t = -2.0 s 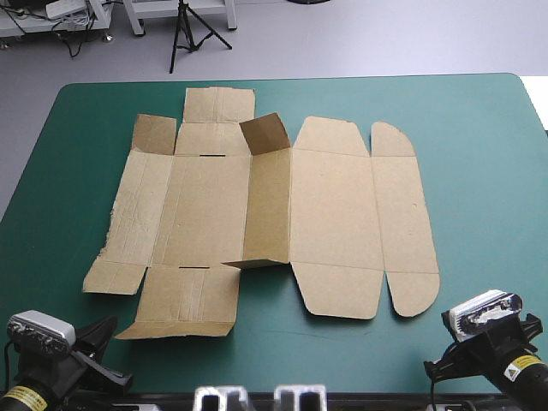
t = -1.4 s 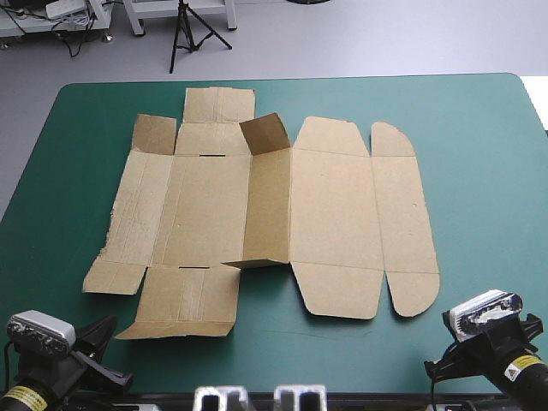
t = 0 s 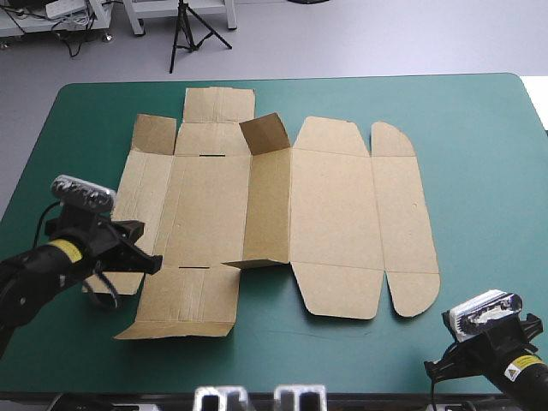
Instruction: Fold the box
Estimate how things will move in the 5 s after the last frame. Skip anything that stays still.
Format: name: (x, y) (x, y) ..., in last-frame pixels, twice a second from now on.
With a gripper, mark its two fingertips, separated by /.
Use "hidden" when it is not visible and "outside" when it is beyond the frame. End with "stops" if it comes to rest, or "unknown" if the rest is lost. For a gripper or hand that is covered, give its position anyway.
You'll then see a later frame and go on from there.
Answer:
brown cardboard box: (268, 216) (268, 216) (268, 216) (268, 216) (268, 216) (277, 215) (303, 208) (326, 201) (320, 208) (294, 223) (268, 239)
left gripper: (137, 224)/(142, 228) (144, 213)/(148, 217) (105, 205)/(97, 219) (117, 233)/(95, 241) (132, 223)/(112, 232) (155, 227)/(147, 233) (181, 202)/(177, 207) (201, 160)/(197, 161) (210, 133)/(208, 132) (217, 127)/(215, 128) (223, 120)/(222, 124)
right gripper: (444, 314)/(450, 312) (444, 314)/(450, 312) (444, 314)/(450, 312) (444, 314)/(450, 312) (444, 314)/(450, 312) (444, 314)/(450, 312) (444, 311)/(451, 309) (441, 301)/(448, 298) (437, 263)/(444, 259) (435, 204)/(442, 200) (433, 145)/(439, 141)

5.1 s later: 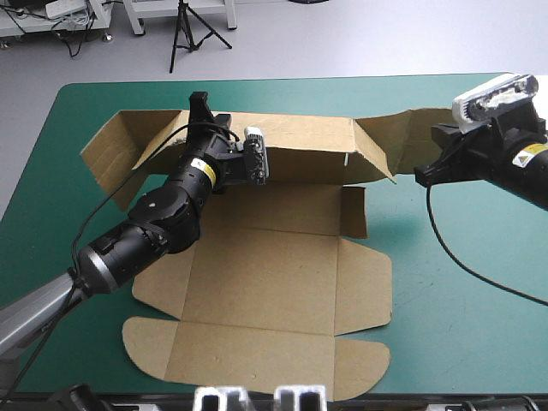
brown cardboard box: (261, 243) (260, 250) (258, 251) (261, 250) (260, 252) (256, 256) stops
left gripper: (224, 118)/(223, 122) (226, 133)/(225, 138) (223, 135)/(222, 139) (224, 136)/(223, 140) (221, 138)/(220, 142) (214, 140)/(213, 144) (215, 141)/(215, 145) (218, 142)/(217, 147) (219, 144)/(218, 148) stops
right gripper: (432, 130)/(438, 126) (420, 106)/(424, 101) (401, 115)/(404, 110) (390, 108)/(393, 104) (374, 116)/(378, 112) (358, 143)/(360, 138) (351, 170)/(352, 164) (344, 190)/(344, 185) (332, 196)/(332, 190) (320, 201)/(320, 196) (313, 202)/(316, 197)

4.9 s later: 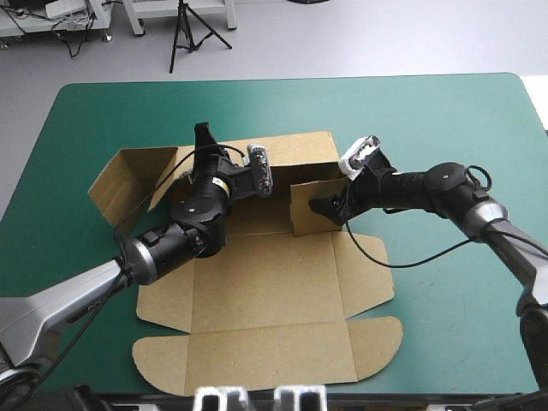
brown cardboard box: (253, 259) (255, 259) (264, 266) (283, 269) (303, 271) (319, 270) (332, 267) (331, 261) (330, 259) (330, 260) (331, 263)
left gripper: (220, 147)/(219, 152) (222, 152)/(221, 156) (240, 157)/(240, 164) (212, 142)/(209, 155) (173, 122)/(167, 141) (144, 111)/(135, 132) (146, 117)/(137, 138) (147, 137)/(138, 157) (140, 162)/(133, 180) (138, 199)/(130, 216) (140, 205)/(133, 223)
right gripper: (310, 205)/(311, 200) (324, 188)/(339, 181) (328, 182)/(340, 177) (347, 186)/(358, 182) (370, 191)/(381, 187) (387, 190)/(397, 187) (388, 173)/(399, 170) (376, 159)/(392, 154) (373, 162)/(391, 158) (367, 173)/(388, 168) (370, 172)/(382, 168)

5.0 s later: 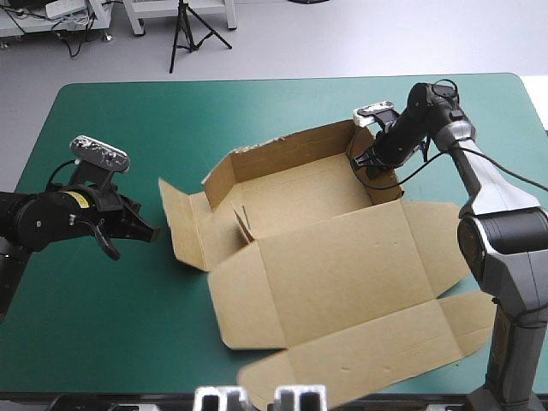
brown cardboard box: (330, 265) (350, 225) (370, 169) (365, 167) (361, 165) (359, 177) (352, 199) (347, 201) (345, 199) (335, 193) (323, 189)
left gripper: (140, 206)/(133, 224) (144, 183)/(140, 194) (140, 157)/(140, 163) (175, 151)/(175, 156) (210, 144)/(210, 149) (232, 136)/(233, 141) (237, 135)/(238, 141) (236, 147)/(236, 153) (237, 148)/(237, 154) (237, 146)/(237, 153) (233, 135)/(229, 143)
right gripper: (370, 174)/(381, 170) (387, 123)/(397, 120) (451, 80)/(462, 78) (442, 75)/(454, 73) (432, 70)/(445, 68) (419, 80)/(432, 78) (390, 95)/(402, 93) (372, 96)/(384, 93) (367, 96)/(379, 94) (365, 92)/(377, 90) (360, 92)/(372, 90)

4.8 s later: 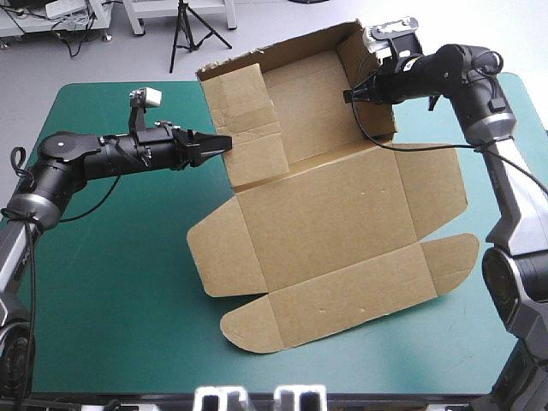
brown cardboard box: (327, 190) (314, 186) (293, 193) (290, 215) (295, 218) (286, 235) (300, 246) (310, 257) (308, 264) stops
left gripper: (231, 140)/(231, 146) (237, 126)/(225, 135) (219, 130)/(202, 140) (197, 143)/(178, 152) (193, 149)/(178, 155) (204, 157)/(192, 160) (222, 168)/(214, 170) (231, 183)/(223, 185) (212, 185)/(203, 187) (180, 175)/(170, 181) (148, 166)/(137, 174)
right gripper: (361, 92)/(373, 89) (356, 94)/(368, 92) (335, 100)/(347, 97) (325, 110)/(336, 107) (325, 112)/(337, 109) (338, 142)/(348, 140) (355, 161)/(365, 160) (362, 175)/(372, 173) (363, 176)/(374, 174) (368, 165)/(380, 163) (373, 155)/(385, 153)

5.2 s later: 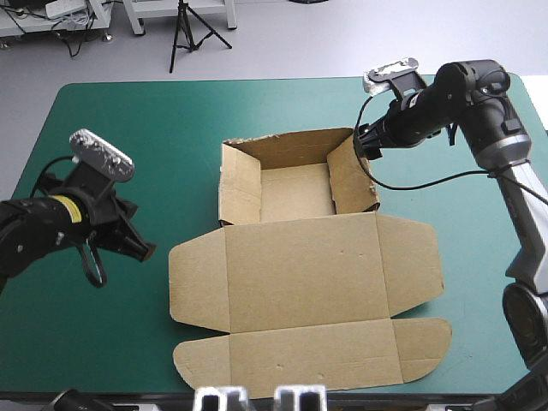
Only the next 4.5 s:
brown cardboard box: (307, 264) (307, 264) (333, 257) (395, 239) (457, 225) (481, 222) stops
left gripper: (135, 205)/(127, 212) (132, 253)/(127, 259) (134, 258)/(129, 264) (134, 258)/(129, 264) (134, 258)/(129, 264) (134, 257)/(129, 263) (134, 257)/(129, 263) (137, 253)/(132, 259) (142, 255)/(138, 261) (148, 270)/(144, 276)
right gripper: (369, 158)/(381, 155) (353, 175)/(370, 171) (371, 176)/(386, 174) (430, 151)/(441, 149) (513, 150)/(517, 149) (545, 156)/(546, 157) outside (444, 59)/(462, 57) (418, 162)/(432, 157) (422, 263)/(432, 257)

